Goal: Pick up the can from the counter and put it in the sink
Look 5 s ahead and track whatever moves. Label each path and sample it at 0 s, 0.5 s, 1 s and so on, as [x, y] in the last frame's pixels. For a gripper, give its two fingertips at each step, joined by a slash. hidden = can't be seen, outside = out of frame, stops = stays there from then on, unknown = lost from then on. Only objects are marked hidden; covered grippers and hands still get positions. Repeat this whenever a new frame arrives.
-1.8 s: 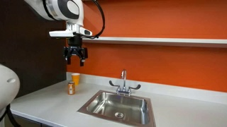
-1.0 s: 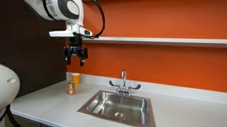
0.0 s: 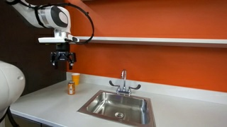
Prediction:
gripper: [71, 70]/[58, 69] [71, 72]/[58, 72] [73, 79]/[61, 79] [73, 83]/[61, 83] [72, 86]/[60, 85] [74, 86]/[63, 85] [76, 86]/[65, 86] stops

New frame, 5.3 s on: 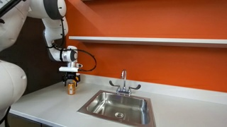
orange soda can: [71, 88] [71, 88] [72, 88] [74, 85] [78, 82] [84, 82] [90, 84] [94, 88] [99, 91] [101, 94] [103, 98]
gripper: [77, 86]/[66, 86] [75, 87]/[68, 87] [75, 86]/[69, 86] [76, 83]/[70, 83] [80, 81]/[74, 81] [88, 81]/[82, 81] [94, 83]/[87, 83] [98, 86]/[91, 85] [103, 89]/[96, 88] [107, 93]/[100, 92] [109, 98]/[102, 97]

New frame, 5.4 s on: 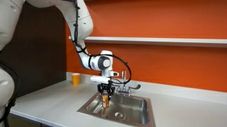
orange soda can: [105, 101] [104, 104] [103, 107] [102, 109] [101, 111] [100, 112] stops
gripper: [109, 100]/[103, 98] [109, 103]/[102, 101] [107, 106]/[100, 104] [106, 109]/[100, 107] [105, 111]/[98, 108] [104, 112]/[98, 109] [104, 112]/[98, 110] [104, 112]/[98, 110] [107, 110]/[97, 107] [110, 103]/[100, 100] [111, 95]/[101, 93]

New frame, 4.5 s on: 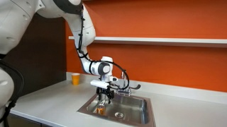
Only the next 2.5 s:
gripper: [109, 103]/[100, 100] [111, 96]/[101, 93] [107, 94]/[98, 91] [98, 94]/[88, 91] [87, 95]/[75, 91] [85, 95]/[73, 92]

